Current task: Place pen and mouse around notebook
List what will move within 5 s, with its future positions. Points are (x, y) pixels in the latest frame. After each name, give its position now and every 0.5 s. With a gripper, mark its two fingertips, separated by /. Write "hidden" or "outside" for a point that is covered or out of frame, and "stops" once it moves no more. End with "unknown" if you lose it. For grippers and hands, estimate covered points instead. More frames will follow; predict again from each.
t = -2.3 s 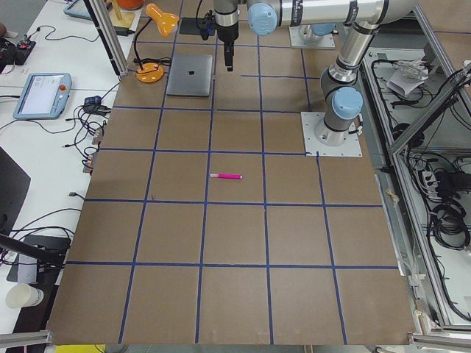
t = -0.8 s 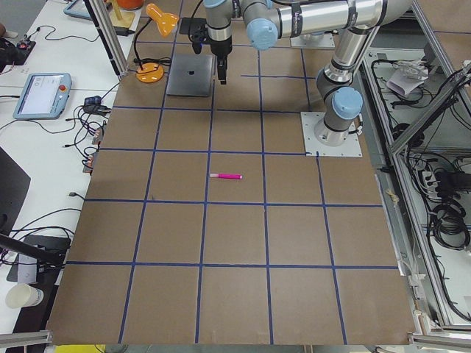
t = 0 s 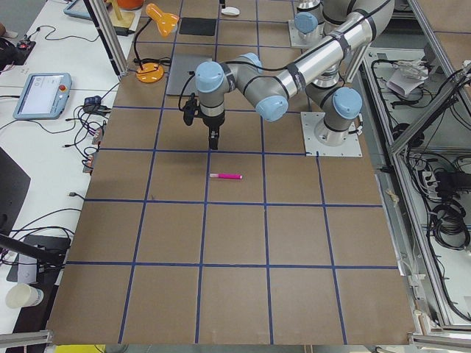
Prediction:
pink pen: (226, 176) (226, 176) (226, 176) (226, 176) (226, 176) (226, 176) (226, 177) (219, 166) (206, 147) (199, 126) (201, 103)
white computer mouse: (230, 11) (230, 11) (229, 10) (225, 12) (213, 17) (201, 22) (196, 23) stops
robot's left gripper: (215, 149)/(217, 130) (220, 175)/(221, 157) (223, 182)/(224, 163) (224, 183)/(224, 166) (224, 183)/(224, 170) (225, 182)/(225, 171) (225, 180)/(225, 175) (221, 177)/(221, 174) (205, 159)/(205, 155) (197, 132)/(197, 129) (201, 106)/(199, 103)
robot's right gripper: (224, 10)/(227, 1) (229, 14)/(231, 4) (229, 16)/(231, 7) (225, 13)/(227, 7) (210, 7)/(211, 1) (197, 24)/(199, 18) (194, 27)/(195, 20) (195, 29)/(197, 22) (195, 29)/(197, 19) (194, 14)/(196, 4) outside

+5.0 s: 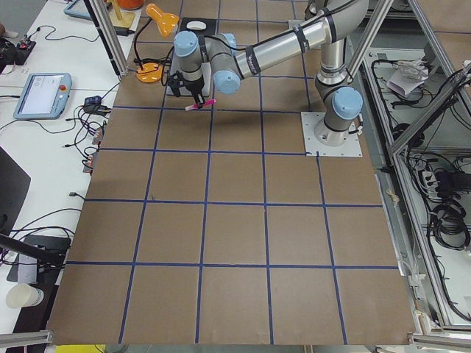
pink pen: (200, 104) (206, 87) (212, 82) (218, 77) (224, 72) (229, 73) (231, 74) stops
robot's left gripper: (200, 108)/(199, 105) (206, 91)/(204, 89) (214, 79)/(211, 78) (218, 75)/(215, 74) (227, 75)/(224, 74) (232, 75)/(229, 75) (233, 75)/(230, 75) (233, 76)/(230, 76) (234, 76)/(224, 75) (224, 80)/(211, 72) (213, 84)/(204, 72)

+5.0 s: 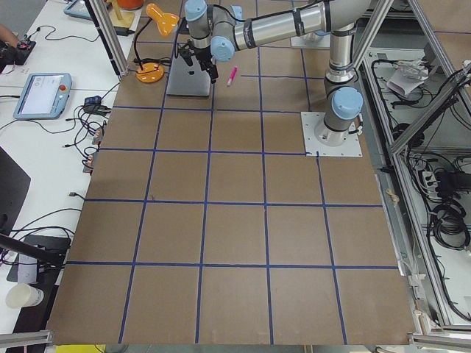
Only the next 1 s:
robot's left gripper: (214, 83)/(204, 72) (215, 79)/(211, 65) (224, 72)/(221, 57)

